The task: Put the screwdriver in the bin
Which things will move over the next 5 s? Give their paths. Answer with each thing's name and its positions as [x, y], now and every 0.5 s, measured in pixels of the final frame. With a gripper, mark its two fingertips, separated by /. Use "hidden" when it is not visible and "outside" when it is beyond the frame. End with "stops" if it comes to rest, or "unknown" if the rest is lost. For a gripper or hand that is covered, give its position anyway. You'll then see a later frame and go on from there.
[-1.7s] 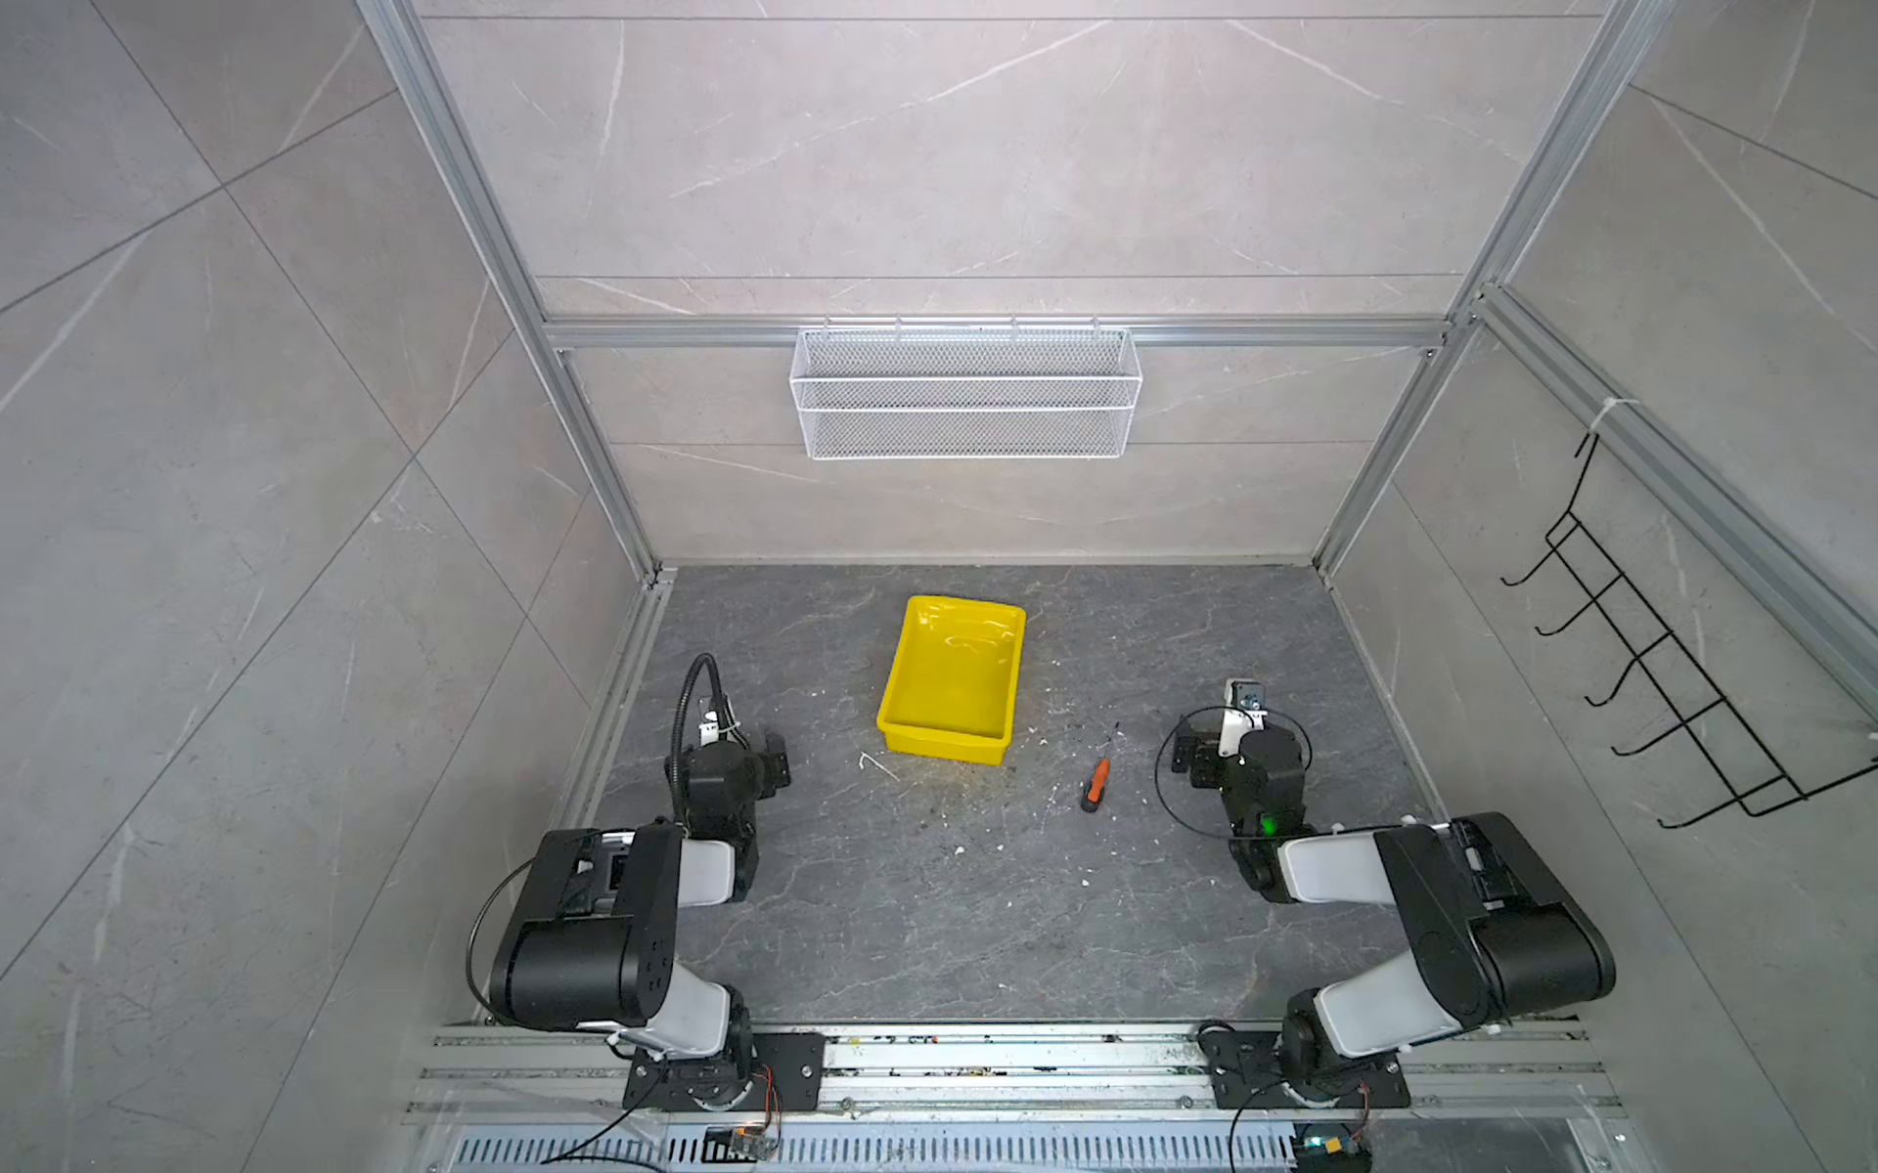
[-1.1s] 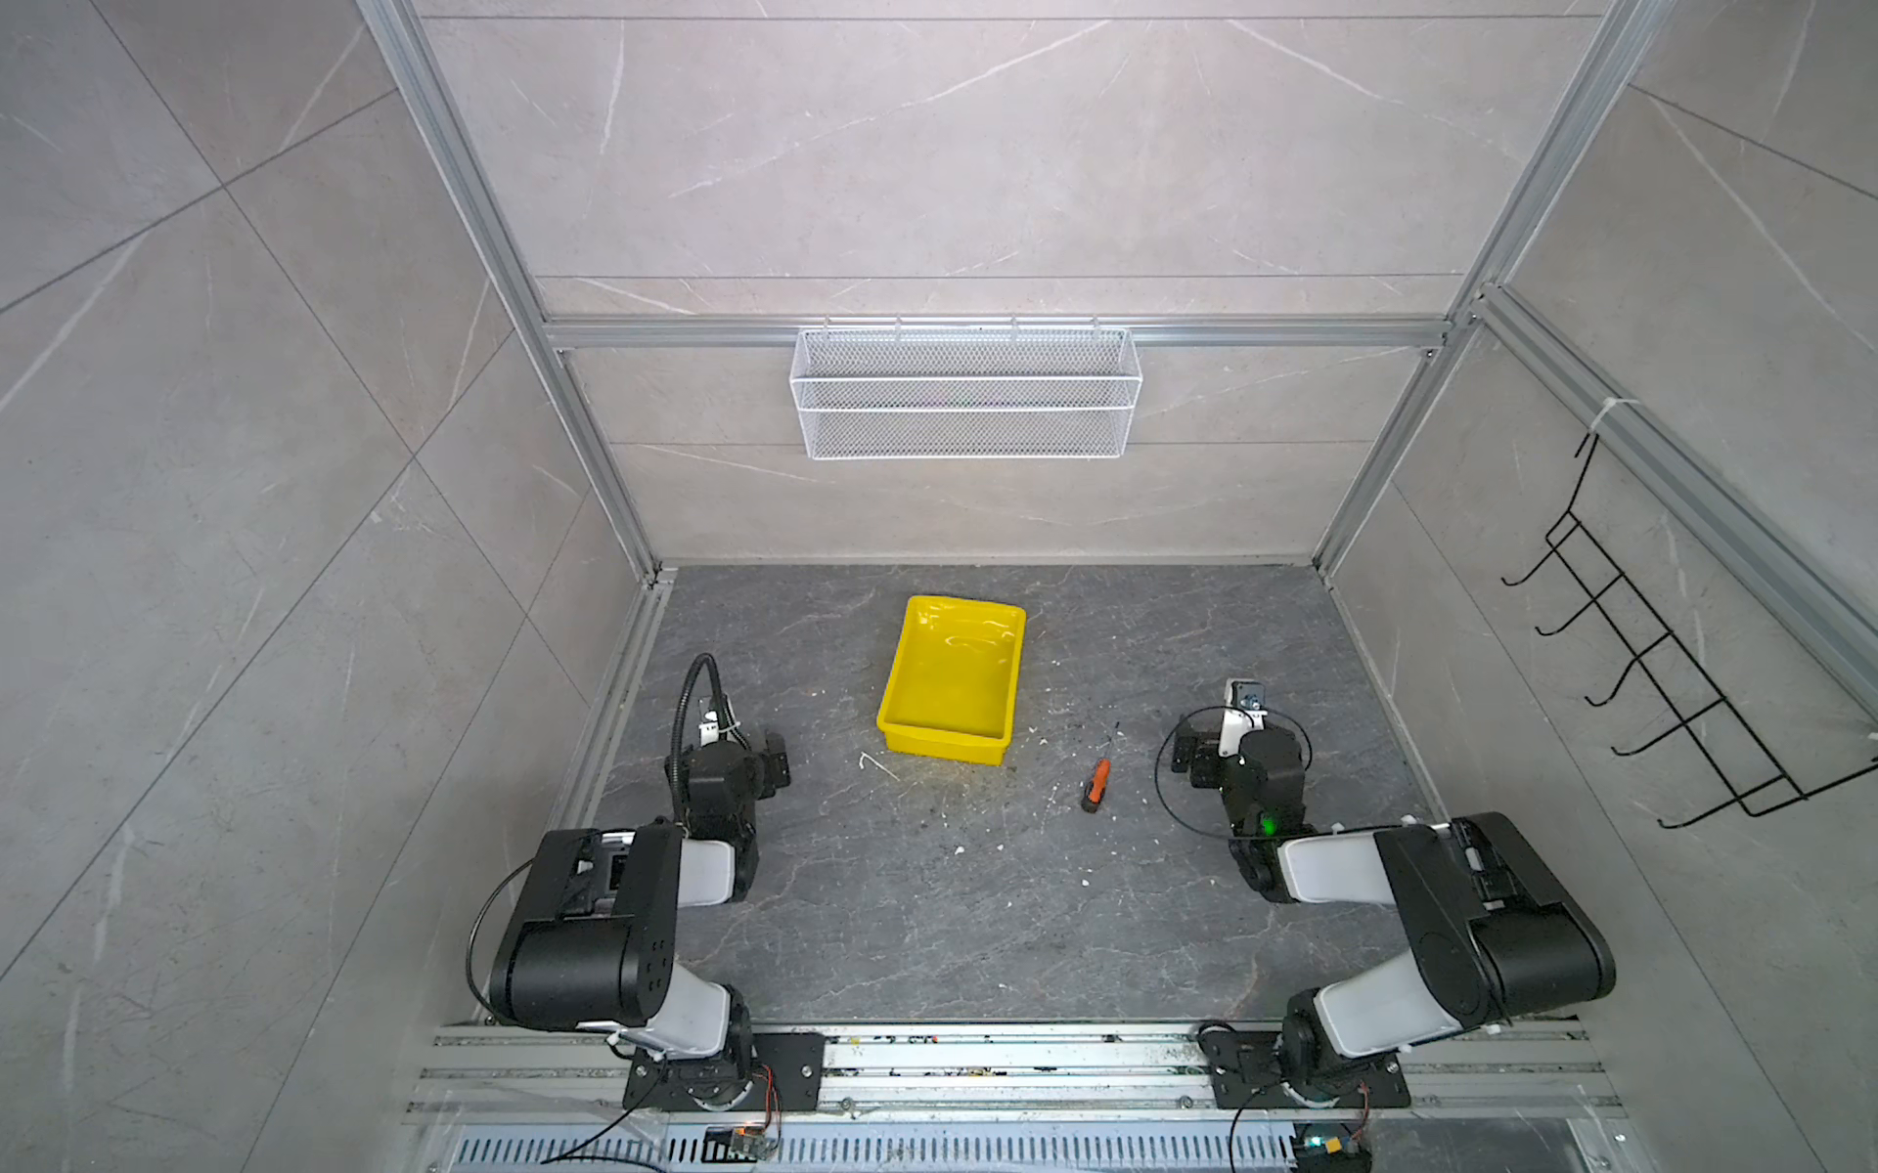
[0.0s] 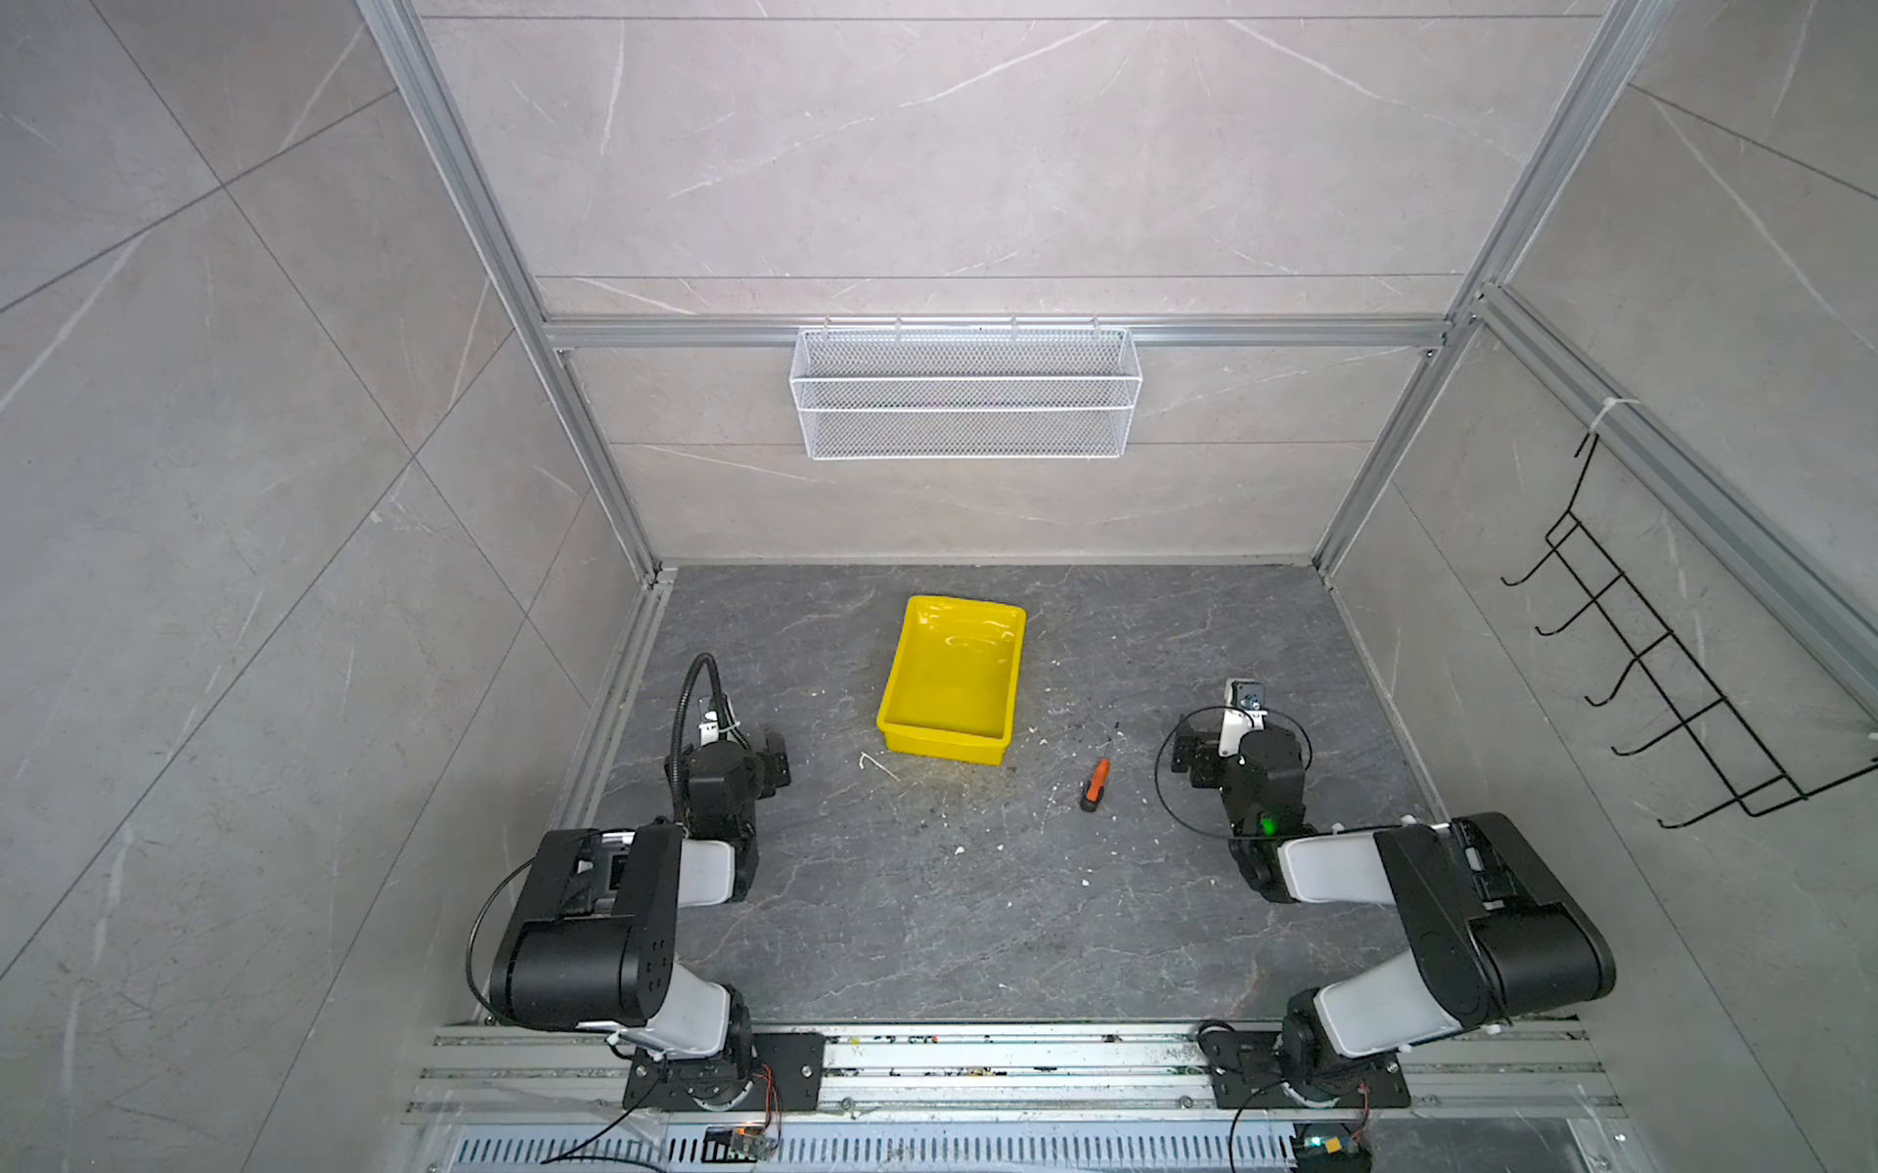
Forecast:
left gripper: [681, 757]/[775, 742] [719, 761]/[784, 770] [757, 765]/[792, 798] [745, 790]/[780, 827] [749, 802]/[785, 840] stops
right gripper: [1183, 739]/[1276, 742] [1225, 740]/[1291, 721] [1268, 742]/[1306, 701] [1170, 783]/[1196, 740] [1080, 787]/[1099, 738] [1050, 781]/[1066, 741] [1045, 773]/[1062, 737] [1048, 763]/[1064, 734] [1053, 754]/[1066, 733] [1045, 750]/[1056, 733] [999, 731]/[1010, 716]

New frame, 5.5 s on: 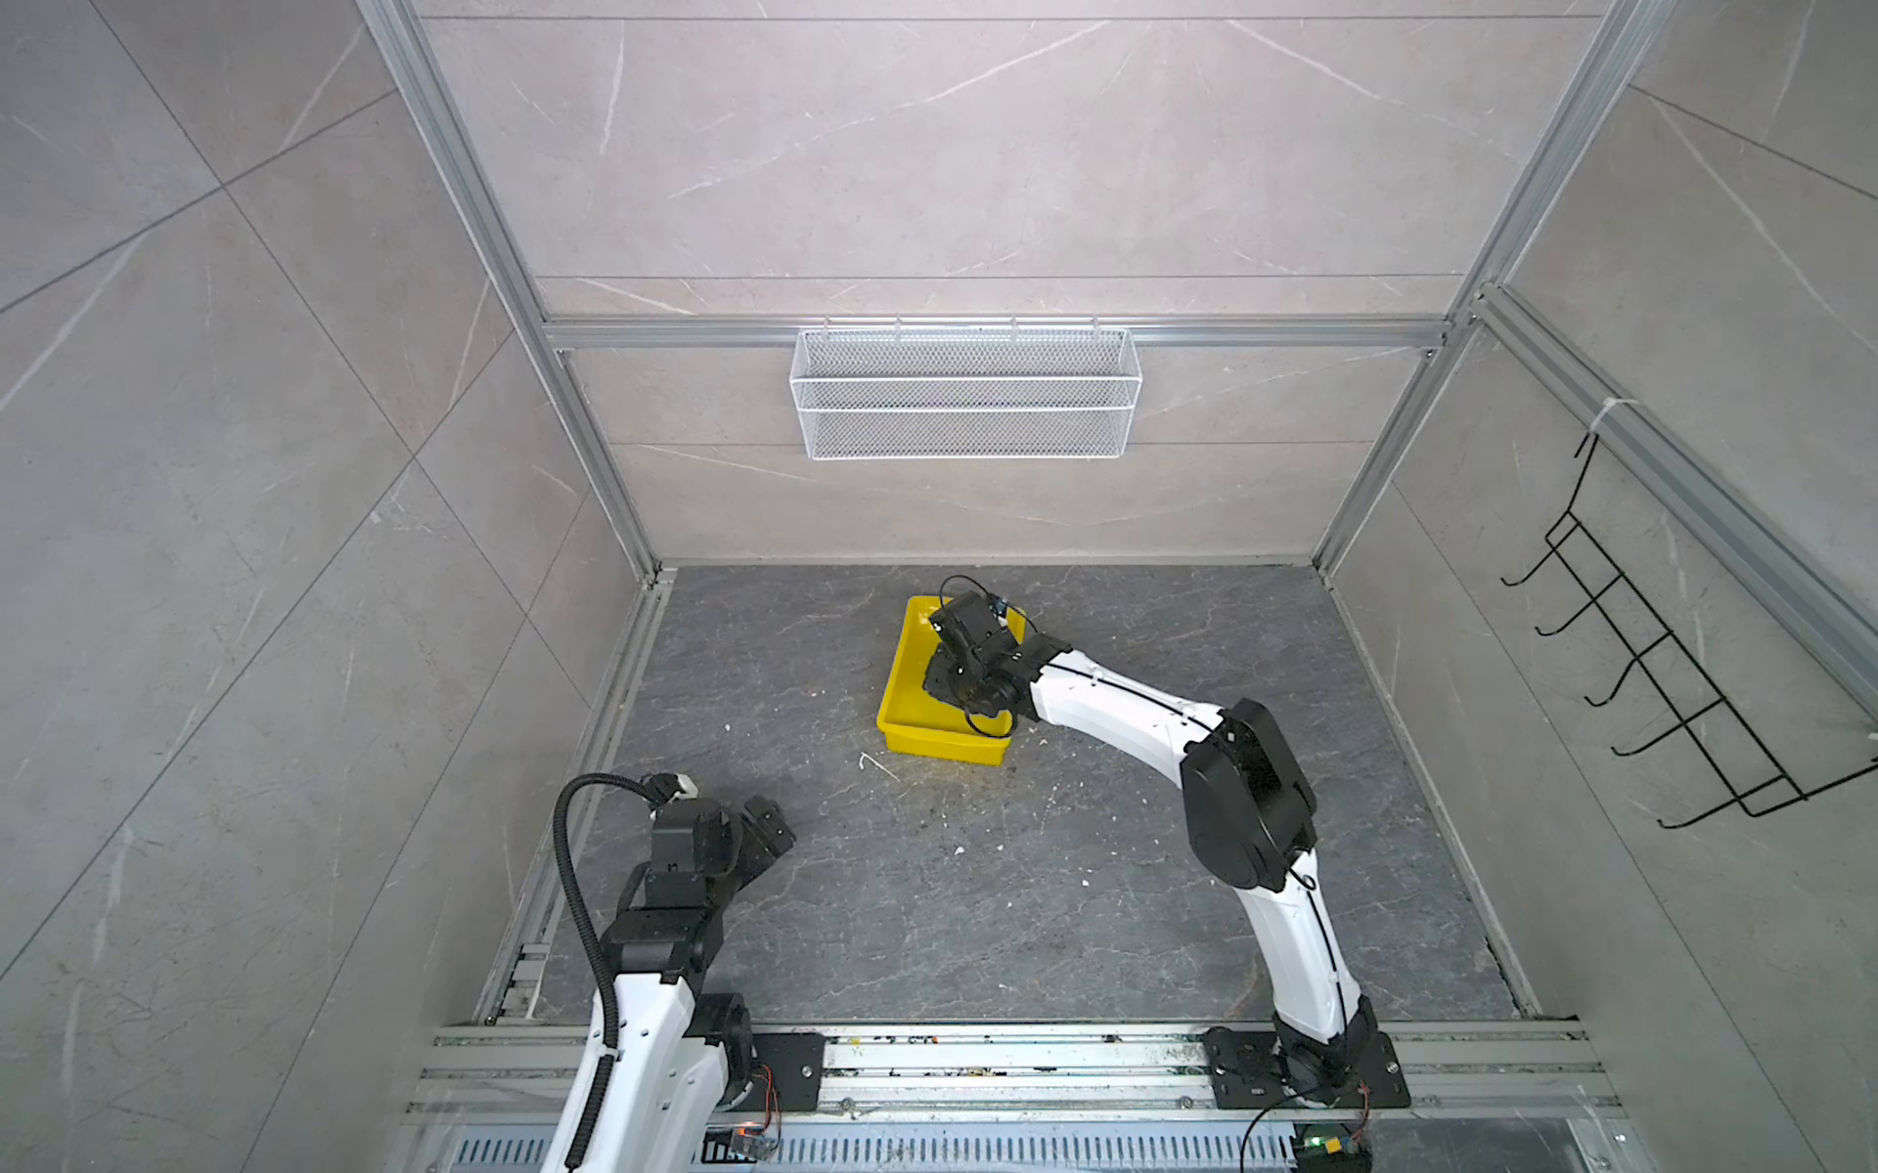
right gripper: [927, 689]/[939, 674] [913, 693]/[926, 672] [929, 701]/[944, 673] [959, 708]/[973, 672] [986, 700]/[998, 657] [1120, 702]/[1144, 655] [1175, 733]/[1244, 713] [1182, 701]/[1291, 711] [1184, 697]/[1295, 709] [1182, 711]/[1291, 719] [1180, 732]/[1283, 738]

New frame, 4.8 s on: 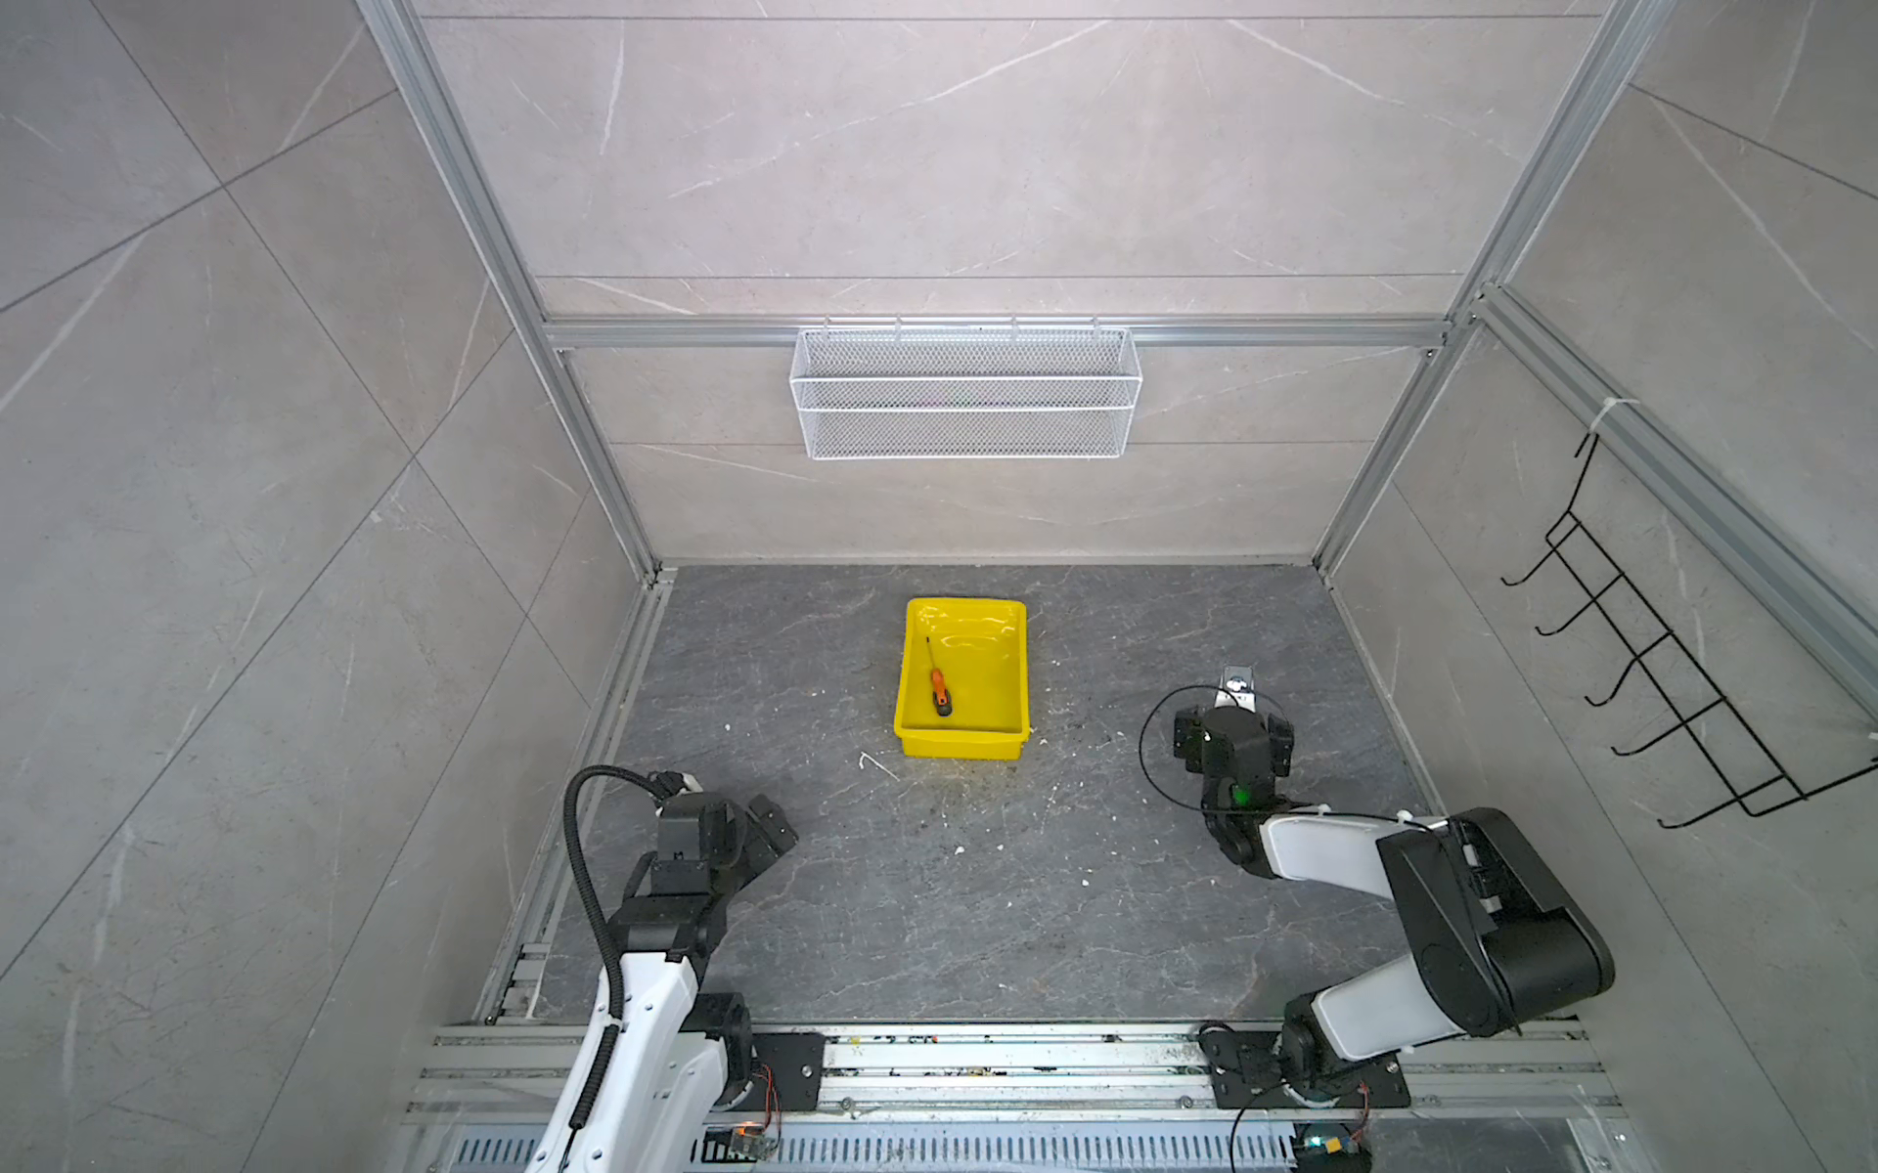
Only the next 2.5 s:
left gripper: [760, 798]/[795, 836] [760, 795]/[795, 836] [742, 757]/[784, 789] [695, 733]/[775, 721] [681, 757]/[778, 742] [687, 760]/[784, 745]

